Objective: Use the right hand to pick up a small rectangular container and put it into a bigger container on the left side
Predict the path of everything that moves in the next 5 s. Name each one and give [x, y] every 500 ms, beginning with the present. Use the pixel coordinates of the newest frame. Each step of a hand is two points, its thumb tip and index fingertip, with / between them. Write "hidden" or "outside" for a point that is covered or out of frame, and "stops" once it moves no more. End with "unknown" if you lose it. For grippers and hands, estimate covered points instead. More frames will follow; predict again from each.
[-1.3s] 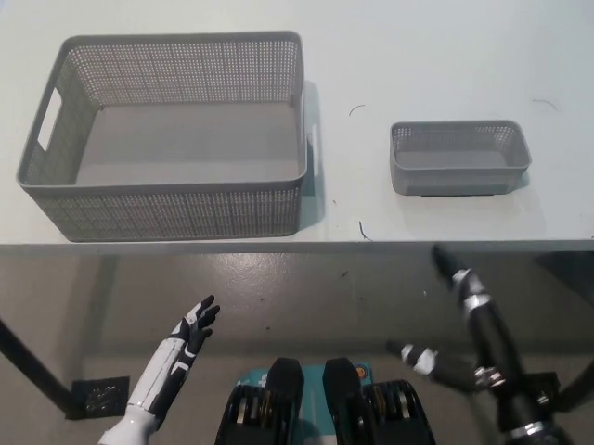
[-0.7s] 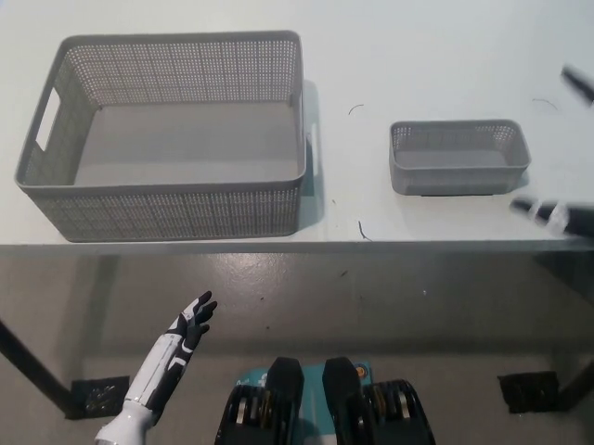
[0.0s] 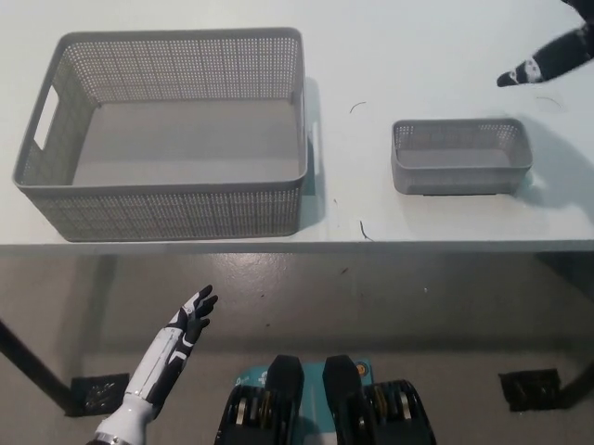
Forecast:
small gray rectangular basket: [461, 157] [461, 157] [461, 157] [461, 159] [461, 162] [460, 163] [460, 128] hidden hidden [157, 44] [190, 118]
left robot hand: [182, 308]/[212, 286] [181, 306]/[210, 284] [183, 306]/[213, 284] [186, 305]/[216, 283] [188, 304]/[218, 283] [189, 305]/[219, 284] [189, 305]/[220, 284] [190, 305]/[221, 284] [194, 306]/[225, 285] [200, 307]/[232, 286] [205, 302]/[237, 283]
right robot hand: [497, 83]/[560, 0] [497, 79]/[489, 0] [462, 118]/[430, 48] [454, 162]/[422, 96] [458, 193]/[428, 126] [448, 196]/[431, 129] [438, 158]/[443, 92] outside outside [137, 82]/[143, 9] [163, 140]/[147, 51]

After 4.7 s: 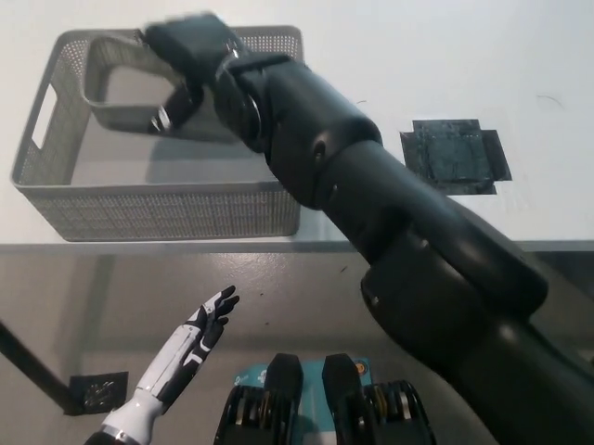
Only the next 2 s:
small gray rectangular basket: [167, 91] [211, 142] stops
right robot hand: [150, 130]/[138, 39] [174, 149]/[154, 61] outside outside [349, 219]/[361, 106]

